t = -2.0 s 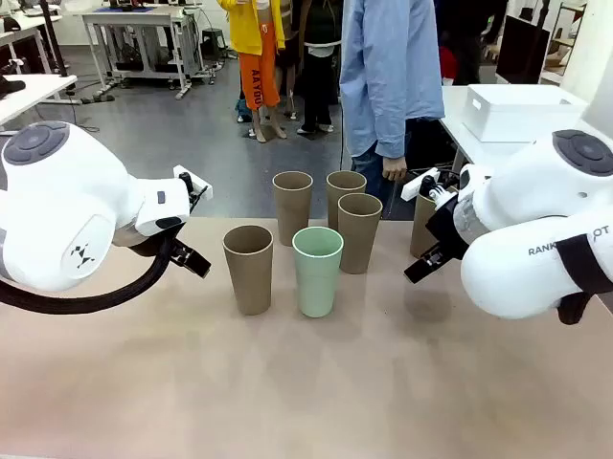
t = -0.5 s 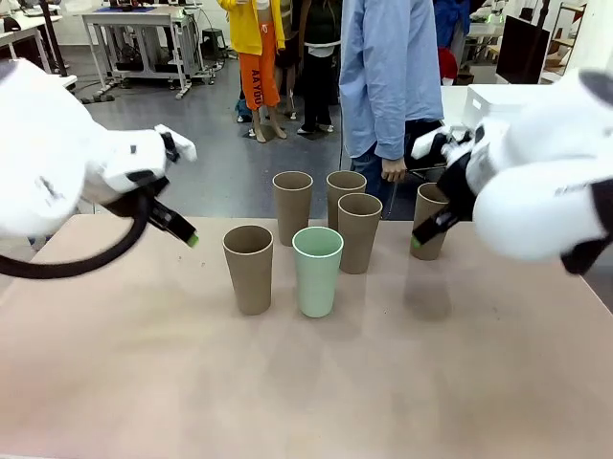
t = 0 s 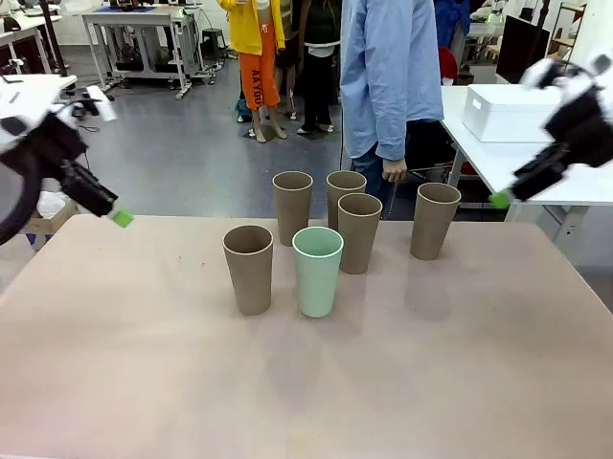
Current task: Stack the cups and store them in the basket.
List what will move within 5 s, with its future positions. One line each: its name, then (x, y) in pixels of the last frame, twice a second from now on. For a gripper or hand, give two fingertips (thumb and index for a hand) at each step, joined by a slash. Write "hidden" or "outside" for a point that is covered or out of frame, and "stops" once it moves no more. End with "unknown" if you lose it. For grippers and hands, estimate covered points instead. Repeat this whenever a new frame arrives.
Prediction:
hand on the left: (404, 178)/(398, 182) (404, 178)/(398, 181) (403, 177)/(397, 180) (401, 175)/(395, 178) (399, 173)/(393, 176) (373, 171)/(367, 174) (316, 177)/(310, 180) (276, 190)/(269, 193) (257, 196)/(251, 197) (256, 199)/(250, 201) (260, 203)/(254, 206)
hand on the right: outside outside outside outside outside outside outside (371, 173)/(374, 172) (365, 182)/(368, 183) (364, 182)/(368, 183) (369, 187)/(372, 188)
robot's left gripper: (129, 221)/(116, 200) (56, 237)/(61, 209) (23, 245)/(32, 212) (27, 237)/(35, 205) stops
robot's right gripper: (513, 182)/(491, 203) (597, 193)/(591, 220) outside outside outside stops

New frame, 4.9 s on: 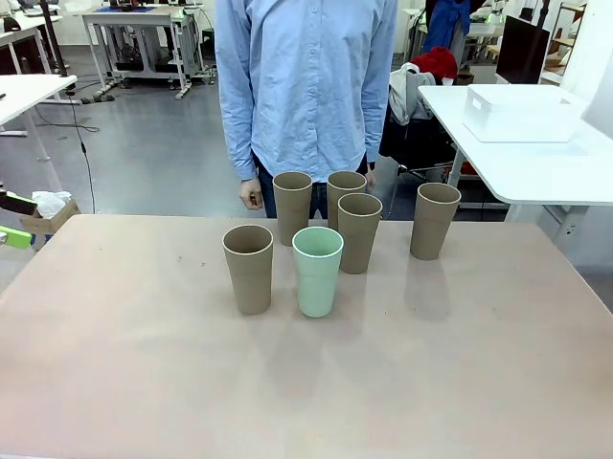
robot's left gripper: (26, 240)/(34, 207) (26, 240)/(34, 207) (49, 231)/(58, 202) (134, 226)/(148, 206) (151, 245)/(174, 224) (152, 247)/(174, 226) (180, 279)/(201, 250) (198, 280)/(215, 249) (200, 280)/(217, 249) (210, 276)/(226, 245) (221, 278)/(238, 248)
robot's right gripper: outside outside (605, 189)/(607, 215) (525, 163)/(531, 182) (499, 194)/(509, 210) (505, 188)/(516, 205) (475, 200)/(489, 217) (456, 207)/(468, 223) (447, 212)/(458, 228) (441, 213)/(452, 229) (431, 217)/(442, 233)

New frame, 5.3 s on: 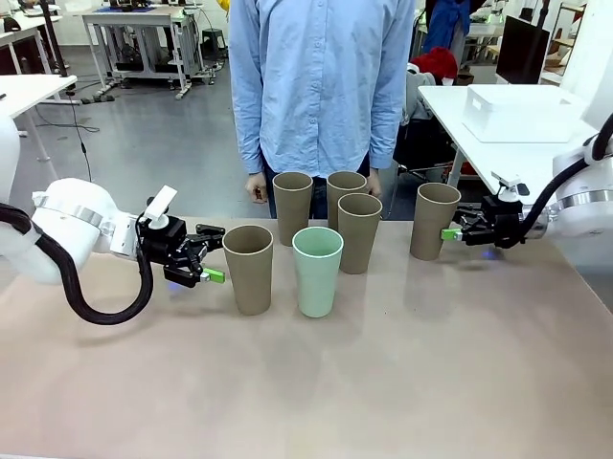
brown cup: (249, 270) (250, 270) (250, 270) (251, 271) (251, 271) (252, 271) (252, 272) (220, 256) (173, 246) (140, 250) (127, 248)
brown cup: (434, 221) (434, 221) (434, 221) (434, 221) (434, 221) (435, 221) (435, 222) (448, 224) (462, 239) (476, 246) (482, 245)
robot's left gripper: (225, 278)/(242, 248) (235, 285)/(255, 254) (244, 291)/(264, 261) (252, 293)/(273, 263) (255, 292)/(275, 264) (263, 287)/(274, 271) (256, 291)/(274, 265) (234, 278)/(253, 251) (180, 265)/(202, 235) (143, 270)/(163, 238) (138, 269)/(158, 235)
robot's right gripper: (429, 218)/(440, 234) (422, 221)/(433, 237) (418, 221)/(430, 236) (418, 220)/(430, 236) (415, 220)/(426, 235) (414, 222)/(420, 230) (416, 220)/(427, 233) (425, 220)/(435, 235) (438, 233)/(446, 258) (451, 240)/(458, 270) (457, 237)/(463, 266)

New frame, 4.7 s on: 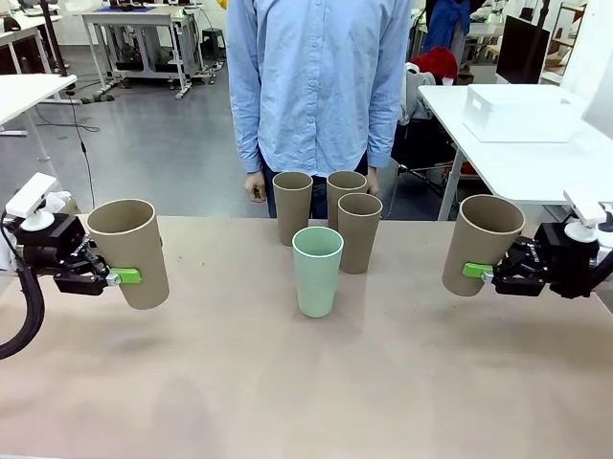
brown cup: (293, 208) (293, 208) (293, 208) (293, 208) (279, 179) (264, 151) (250, 123) (114, 90) (112, 174) (120, 225) (120, 225)
brown cup: (345, 207) (345, 207) (345, 207) (345, 207) (359, 168) (373, 129) (387, 90) (496, 127) (502, 181) (491, 223) (491, 223)
hand on the left: (263, 200)/(258, 201) (263, 200)/(258, 201) (263, 200)/(258, 201) (260, 196)/(255, 201) (255, 156)/(248, 164) (251, 116)/(241, 128) (247, 77)/(234, 92) (146, 59)/(119, 17) (149, 136)/(69, 110) (153, 188)/(65, 192) (285, 223)/(240, 235)
hand on the right: (369, 193)/(374, 195) (369, 193)/(374, 195) (369, 193)/(374, 195) (366, 187)/(374, 194) (373, 138)/(388, 145) (380, 89)/(402, 95) (387, 40)/(416, 46) (458, 94)/(530, 40) (469, 141)/(546, 107) (466, 185)/(543, 195) (375, 191)/(400, 213)

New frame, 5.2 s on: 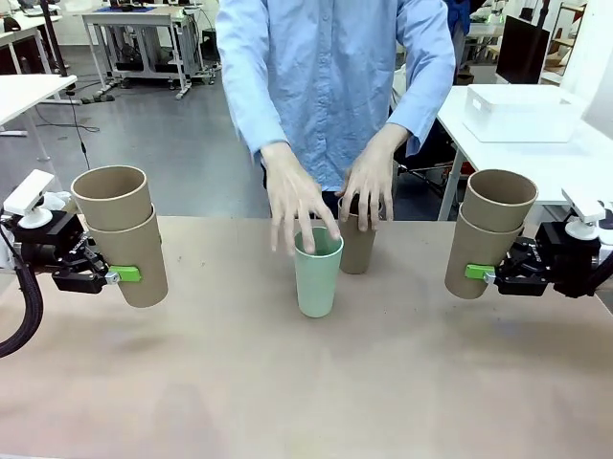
brown cup: (358, 232) (392, 164) (443, 129) (517, 144) (504, 189) (502, 198) stops
mint green cup: (317, 271) (269, 181) (200, 121) (98, 104) (107, 180) (109, 195) stops
hand on the left: (337, 236)/(310, 251) (273, 127)/(244, 147) (206, 64)/(163, 67) (136, 67)/(59, 23) (146, 143)/(54, 141) (180, 171)/(112, 176) (220, 188)/(185, 191) (250, 202)/(243, 203) (246, 206)/(239, 207) (247, 208)/(240, 209) (243, 202)/(236, 202)
hand on the right: (339, 194)/(343, 220) (381, 115)/(393, 126) (428, 80)/(461, 74) (483, 112)/(558, 88) (469, 156)/(555, 160) (437, 177)/(500, 184) (399, 193)/(431, 196) (367, 205)/(374, 205) (361, 207)/(368, 205) (361, 210)/(368, 209) (351, 209)/(358, 210)

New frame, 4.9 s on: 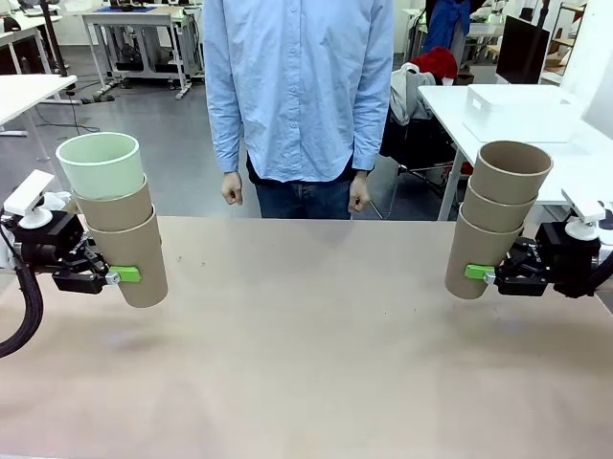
white plastic basket: (524, 113) (524, 113) (524, 113) (524, 113) (524, 113) (524, 113) (524, 113) (524, 111) (525, 101) (507, 65) (489, 63)
hand on the left: (239, 203)/(233, 202) (257, 200)/(249, 202) (263, 201)/(256, 204) (290, 204)/(283, 208) (357, 188)/(350, 193) (403, 176)/(396, 181) (471, 145)/(470, 145) (576, 85)/(586, 79) (573, 88)/(584, 94) (537, 50)/(546, 59) (512, 45)/(521, 58)
hand on the right: (351, 209)/(357, 210) (354, 208)/(361, 208) (362, 195)/(368, 196) (371, 178)/(376, 179) (384, 164)/(388, 165) outside outside (483, 88)/(477, 101) (482, 77)/(476, 90) (478, 30)/(478, 43) (470, 25)/(470, 38)

